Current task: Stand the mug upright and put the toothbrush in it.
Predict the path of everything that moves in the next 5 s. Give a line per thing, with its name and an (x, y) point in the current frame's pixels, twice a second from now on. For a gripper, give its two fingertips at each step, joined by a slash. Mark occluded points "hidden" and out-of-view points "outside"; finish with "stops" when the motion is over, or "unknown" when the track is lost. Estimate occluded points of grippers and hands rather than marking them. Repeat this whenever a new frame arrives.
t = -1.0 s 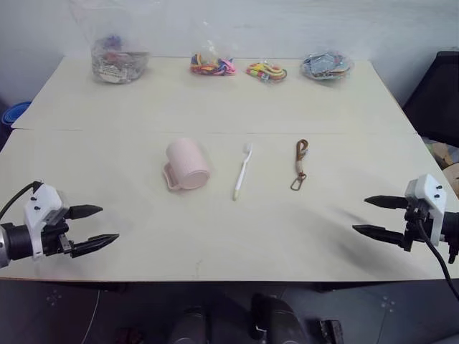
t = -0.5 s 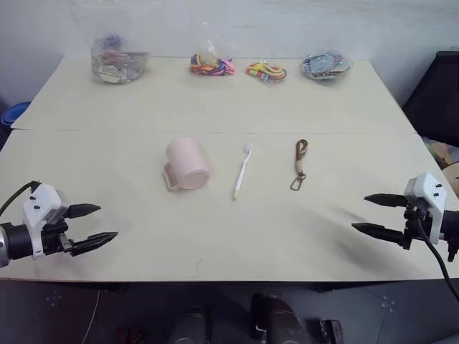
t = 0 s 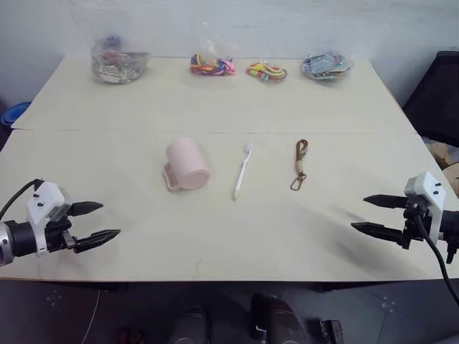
pink mug: (186, 165) (186, 165) (181, 165) (176, 167) (184, 165) (183, 165) (183, 164) (192, 163) (195, 158) (191, 137) (191, 128)
white toothbrush: (243, 171) (243, 171) (237, 170) (233, 171) (242, 170) (240, 169) (239, 170) (247, 170) (246, 170) stops
brown strap keychain: (300, 164) (300, 164) (294, 163) (290, 161) (347, 169) (394, 200) (391, 203) (397, 209) stops
left gripper: (104, 205)/(121, 230) (148, 183)/(161, 211) (217, 158)/(226, 191) (220, 148)/(229, 181) (230, 152)/(239, 185) (258, 167)/(260, 204) (205, 147)/(218, 168) (168, 162)/(171, 166) (178, 163)/(181, 168) (174, 149)/(177, 157) (165, 133)/(177, 156)
right gripper: (363, 199)/(350, 224) (346, 163)/(324, 181) (300, 159)/(282, 164) (294, 163)/(286, 166) (351, 173)/(341, 177) (390, 204)/(379, 206) (374, 146)/(346, 162) (285, 151)/(276, 188) (285, 152)/(274, 188) (286, 153)/(273, 188) (284, 152)/(269, 182)

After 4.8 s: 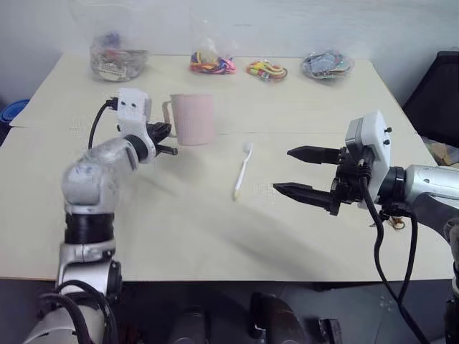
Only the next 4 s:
pink mug: (191, 120) (190, 140) (189, 161) (178, 166) (173, 167) (173, 167) (170, 168) (167, 168) (162, 168)
white toothbrush: (243, 170) (242, 170) (242, 169) (239, 169) (239, 167) (236, 166) (220, 145) (154, 87) (158, 145)
brown strap keychain: (395, 207) (394, 206) (394, 206) (388, 199) (385, 195) (385, 195) (382, 193) (379, 191) (374, 188)
left gripper: (171, 126)/(178, 152) (156, 144)/(175, 162) (141, 163)/(171, 173) (140, 166)/(158, 194) (140, 164)/(151, 201) (143, 158)/(155, 194) (132, 152)/(147, 186) (84, 149)/(108, 175) (87, 143)/(113, 168)
right gripper: (287, 153)/(273, 185) (279, 151)/(264, 177) (272, 149)/(255, 169) (242, 149)/(233, 157) (223, 140)/(220, 144) (228, 149)/(225, 154) (217, 138)/(214, 142) (151, 80)/(146, 84) (155, 89)/(136, 93)

